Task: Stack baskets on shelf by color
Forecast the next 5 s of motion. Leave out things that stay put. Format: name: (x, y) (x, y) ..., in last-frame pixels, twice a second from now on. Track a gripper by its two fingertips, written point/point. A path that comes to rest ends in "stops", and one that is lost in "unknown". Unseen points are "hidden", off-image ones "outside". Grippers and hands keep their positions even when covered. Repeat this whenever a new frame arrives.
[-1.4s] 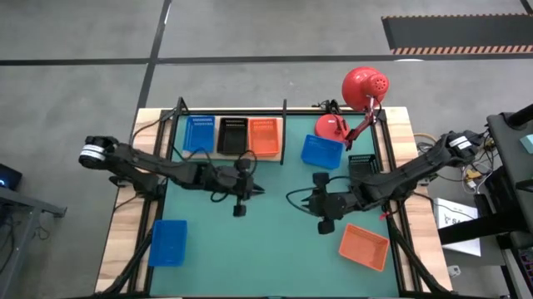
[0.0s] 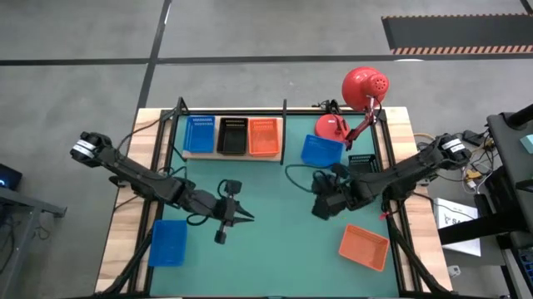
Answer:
blue plastic basket: (322, 151) (322, 151) (322, 151) (322, 152) (319, 154) (316, 156) (309, 167) (299, 185) stops
robot's left gripper: (254, 219)/(254, 220) (250, 214)/(249, 215) (250, 209)/(249, 210) (250, 209)/(250, 210) (250, 210)/(250, 211) (250, 206)/(250, 207) (250, 204)/(250, 205) (255, 208)/(255, 209) (272, 215)/(272, 216) (287, 209)/(287, 210) (301, 203)/(299, 210)
robot's right gripper: (315, 191)/(317, 185) (315, 171)/(319, 166) (319, 171)/(323, 166) (314, 172)/(314, 172) (300, 180)/(300, 180) (325, 159)/(325, 159) (302, 182)/(302, 182) (295, 201)/(295, 201) (290, 214)/(290, 214) (300, 200)/(300, 200) (308, 197)/(308, 197)

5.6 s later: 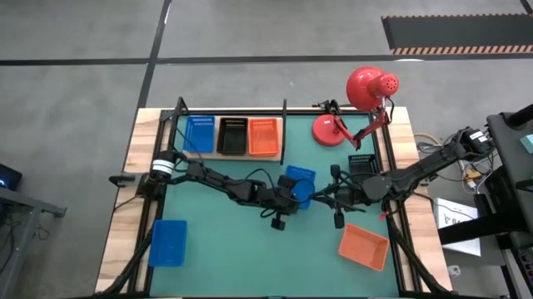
blue plastic basket: (298, 187) (276, 184) (246, 164) (216, 143) (198, 130) (199, 129) (199, 130) (200, 132) stops
robot's left gripper: (300, 207)/(299, 207) (274, 206)/(274, 206) (228, 171)/(228, 171) (207, 149)/(207, 149) (207, 148)/(207, 148) (206, 146)/(206, 146) (207, 147)/(207, 147) (206, 143)/(206, 147) (214, 146)/(215, 151) (226, 164)/(227, 169) (233, 162)/(234, 168)
robot's right gripper: (308, 197)/(308, 197) (309, 198)/(309, 198) (309, 199)/(309, 199) (309, 199)/(309, 199) (309, 199)/(309, 199) (309, 199)/(309, 199) (309, 199)/(309, 199) (309, 199)/(309, 199) (308, 199)/(308, 199) (308, 199)/(308, 199) (309, 210)/(309, 210)

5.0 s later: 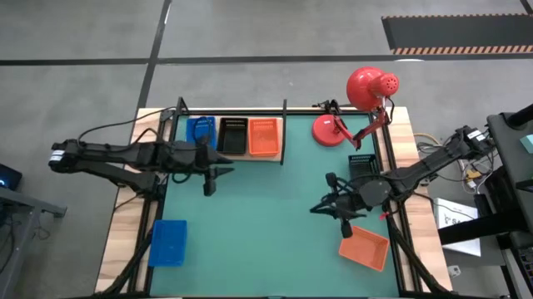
black plastic basket: (364, 173) (364, 173) (364, 173) (364, 173) (364, 173) (364, 173) (357, 183) (317, 186) (286, 171) (255, 156) (240, 137)
robot's left gripper: (233, 162)/(234, 168) (244, 163)/(244, 169) (240, 156)/(241, 161) (231, 148)/(232, 154) (242, 152)/(243, 158) (237, 147)/(238, 154) (238, 155)/(238, 161) (236, 161)/(237, 167) (226, 156)/(227, 162) (222, 156)/(223, 162) (218, 154)/(219, 160)
robot's right gripper: (309, 210)/(309, 210) (326, 220)/(326, 220) (355, 204)/(355, 204) (364, 206)/(365, 202) (368, 204)/(368, 194) (359, 197)/(360, 190) (348, 202)/(348, 202) (312, 205)/(312, 205) (278, 193)/(278, 193) (248, 178)/(248, 178) (236, 154)/(236, 154)

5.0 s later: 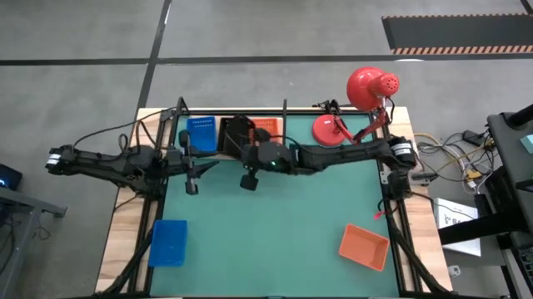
blue plastic basket: (168, 243) (168, 243) (168, 243) (168, 243) (168, 243) (168, 243) (168, 243) (168, 243) (168, 243) (168, 243) (178, 249)
robot's left gripper: (218, 154)/(219, 160) (216, 154)/(217, 160) (214, 153)/(215, 159) (215, 153)/(216, 160) (217, 154)/(218, 160) (235, 171)/(235, 176) (248, 192)/(248, 196) (191, 249)/(192, 252) (168, 269)/(168, 275) (171, 262)/(171, 273) (181, 274)/(181, 275)
robot's right gripper: (236, 154)/(236, 154) (228, 144)/(228, 144) (228, 142)/(229, 138) (227, 145)/(229, 138) (240, 160)/(240, 158) (268, 201)/(268, 201) (282, 191)/(282, 191) (290, 189)/(290, 189) (291, 195)/(291, 195) stops

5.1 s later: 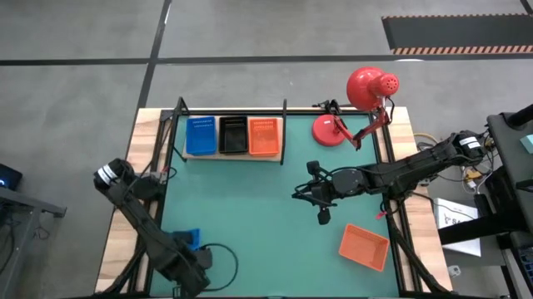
blue plastic basket: (181, 251) (216, 187) (204, 128) (198, 130) (199, 131) stops
robot's left gripper: (185, 271)/(185, 271) (212, 210)/(212, 210) (207, 146)/(207, 146) (198, 143)/(198, 143) stops

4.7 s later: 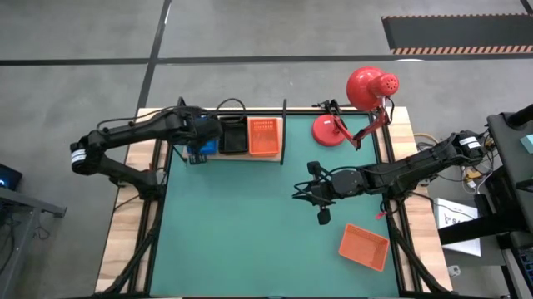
robot's left gripper: (201, 137)/(201, 137) (202, 140)/(202, 140) (212, 143)/(212, 143) (198, 150)/(198, 150) (216, 144)/(216, 144) (236, 171)/(236, 171) (248, 207)/(248, 207) (247, 214)/(247, 214) (248, 213)/(248, 213) (247, 215)/(247, 215) (240, 218)/(240, 218)
robot's right gripper: (292, 196)/(292, 196) (292, 196)/(292, 196) (292, 196)/(292, 196) (292, 196)/(292, 196) (293, 197)/(293, 197) (295, 235)/(295, 235) (289, 272)/(289, 272) (292, 284)/(292, 284) (319, 273)/(319, 270) (350, 277)/(351, 265) (350, 269)/(352, 260)

